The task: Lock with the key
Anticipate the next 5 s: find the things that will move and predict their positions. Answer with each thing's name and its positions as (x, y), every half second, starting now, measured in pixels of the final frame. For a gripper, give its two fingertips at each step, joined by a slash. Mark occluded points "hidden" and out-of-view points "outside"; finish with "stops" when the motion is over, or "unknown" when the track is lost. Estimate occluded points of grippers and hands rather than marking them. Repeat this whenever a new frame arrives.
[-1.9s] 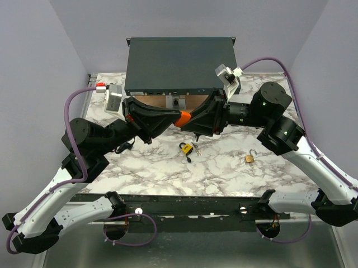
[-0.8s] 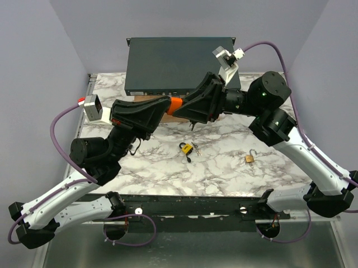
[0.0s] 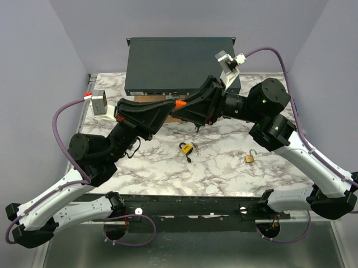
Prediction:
orange padlock: (176, 108) (176, 118) (180, 123) (182, 127) (184, 131) (184, 132) (184, 133) (183, 134) (172, 139) (171, 136) (171, 134)
black-headed keys on ring: (197, 121) (197, 130) (200, 133) (202, 136) (204, 138) (205, 139) (204, 140) (203, 140) (193, 145) (194, 142) (192, 141)
robot's left gripper: (180, 104)/(180, 104) (176, 112)/(179, 117) (175, 133)/(178, 138) (171, 142)/(173, 147) (172, 135)/(174, 140) (172, 132)/(173, 136) (173, 132)/(174, 136) (174, 134)/(174, 134) (163, 138)/(163, 138) (158, 137)/(158, 137) (159, 134)/(159, 134)
robot's right gripper: (171, 111)/(171, 107) (173, 119)/(173, 115) (179, 125)/(179, 120) (184, 125)/(184, 121) (182, 133)/(182, 128) (182, 135)/(182, 130) (182, 136)/(182, 131) (181, 137)/(181, 132) (183, 138)/(181, 126) (187, 141)/(180, 121) (179, 137)/(176, 127)

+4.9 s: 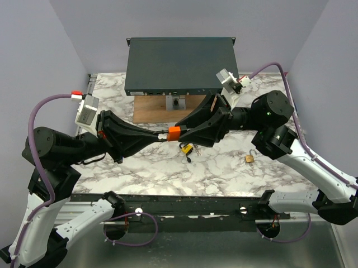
orange padlock: (171, 134) (172, 134) (171, 133) (171, 131) (171, 128) (169, 128) (167, 128) (164, 131) (160, 130) (160, 130) (157, 127)
black-headed keys on ring: (192, 141) (193, 141) (193, 141) (193, 138) (193, 136) (190, 136) (187, 137) (185, 138) (180, 136) (179, 135) (183, 135)
robot's left gripper: (159, 134)/(159, 134) (161, 132)/(161, 132) (162, 131)/(162, 131) (166, 130)/(166, 130) (168, 128)/(168, 128) (169, 128)/(169, 128) (162, 126)/(162, 126) (159, 129)/(159, 129) (155, 129)/(155, 129) (155, 128)/(155, 128) (147, 124)/(147, 124)
robot's right gripper: (179, 137)/(175, 126) (178, 138)/(175, 128) (176, 136)/(175, 131) (173, 133)/(172, 129) (173, 130)/(172, 126) (172, 130)/(172, 125) (170, 130)/(170, 124) (181, 148)/(181, 125) (174, 140)/(177, 125) (175, 130)/(175, 130) (179, 134)/(179, 133)

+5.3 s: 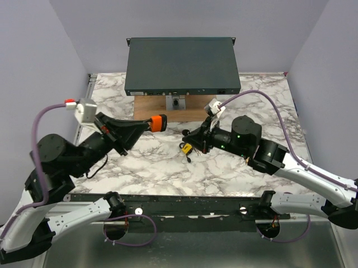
orange padlock: (155, 124) (181, 149) (202, 143) (220, 140) (222, 144) stops
black-headed keys on ring: (186, 136) (206, 145) (224, 137) (230, 138) (230, 136) (228, 136) (223, 139) (222, 141) (210, 144) stops
robot's left gripper: (149, 123)/(149, 123) (178, 146)/(178, 146) (202, 139)/(202, 139) (217, 136)/(217, 136) (219, 139)/(220, 138) (210, 141)/(220, 138) (199, 138)/(211, 136) (195, 142)/(207, 142) (190, 142)/(202, 144) (187, 144)/(199, 146) (186, 145)/(199, 147)
robot's right gripper: (184, 136)/(184, 136) (205, 144)/(205, 144) (224, 136)/(224, 136) (231, 136)/(231, 136) (230, 136)/(231, 136) (228, 138)/(228, 138) (222, 140)/(223, 141) (217, 139)/(220, 140) (224, 133)/(233, 137) (244, 149)/(255, 157) (244, 149)/(258, 162)

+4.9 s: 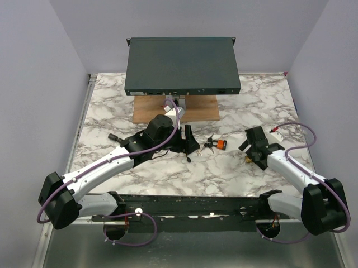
brass padlock: (250, 157) (246, 155) hidden (239, 150) (239, 151) hidden (237, 152) (213, 135) (200, 127) (197, 127) (193, 128)
robot's left gripper: (187, 144)/(199, 147) (185, 145)/(198, 148) (185, 144)/(198, 146) (183, 142)/(195, 144) (182, 141)/(195, 144) (182, 142)/(194, 144) (181, 141)/(193, 143) (181, 122)/(192, 130) (171, 114)/(177, 131) (181, 114)/(179, 131) (184, 114)/(181, 128)
robot's right gripper: (246, 149)/(260, 162) (236, 145)/(250, 157) (235, 146)/(245, 155) (235, 143)/(244, 152) (236, 145)/(244, 153) (235, 148)/(243, 154) (238, 151)/(242, 154) (215, 132)/(220, 134) (200, 127)/(201, 128) (202, 129)/(200, 130) (197, 130)/(195, 131)

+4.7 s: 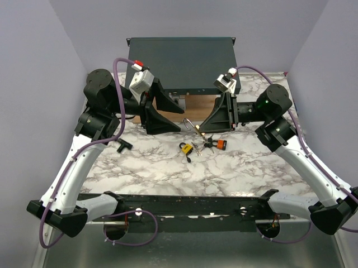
brass padlock: (195, 127) (191, 128) (187, 128) (184, 130) (178, 124) (169, 109) (162, 101) (160, 100) (160, 101) (161, 101) (164, 102)
robot's left gripper: (184, 113)/(181, 128) (183, 117)/(181, 127) (183, 123)/(182, 126) (181, 128)/(181, 128) (173, 122)/(173, 122) (162, 100)/(162, 100) (154, 97)/(154, 97) stops
robot's right gripper: (198, 130)/(196, 131) (194, 130)/(192, 131) (191, 131)/(189, 132) (190, 131)/(188, 132) (188, 117)/(191, 114) (184, 109)/(185, 95) (171, 109)/(172, 95) (164, 105)/(165, 97) (163, 104)/(163, 99) stops

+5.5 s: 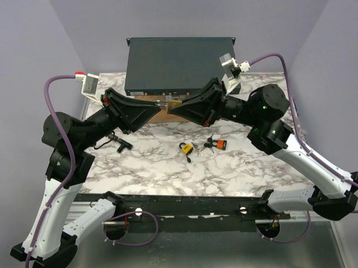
brass padlock: (169, 106) (174, 120) (170, 123) (169, 124) (168, 125) (168, 125) (169, 124) (168, 124) (165, 122) (160, 119) (159, 119)
robot's left gripper: (159, 103)/(160, 105) (157, 116)/(159, 121) (159, 116)/(161, 120) (161, 120)/(161, 120) (161, 123)/(162, 124) (162, 123)/(162, 123) (166, 126)/(166, 126) (167, 122)/(167, 122) (164, 122)/(164, 122) (160, 119)/(160, 119) (159, 118)/(159, 118)
robot's right gripper: (170, 107)/(170, 106) (175, 120)/(175, 119) (173, 124)/(173, 123) (170, 125)/(170, 124) (170, 125)/(170, 124) (170, 124)/(170, 123) (169, 128)/(169, 127) (167, 125)/(167, 124) (164, 125)/(164, 124) (159, 122)/(159, 121) (157, 121)/(157, 120)

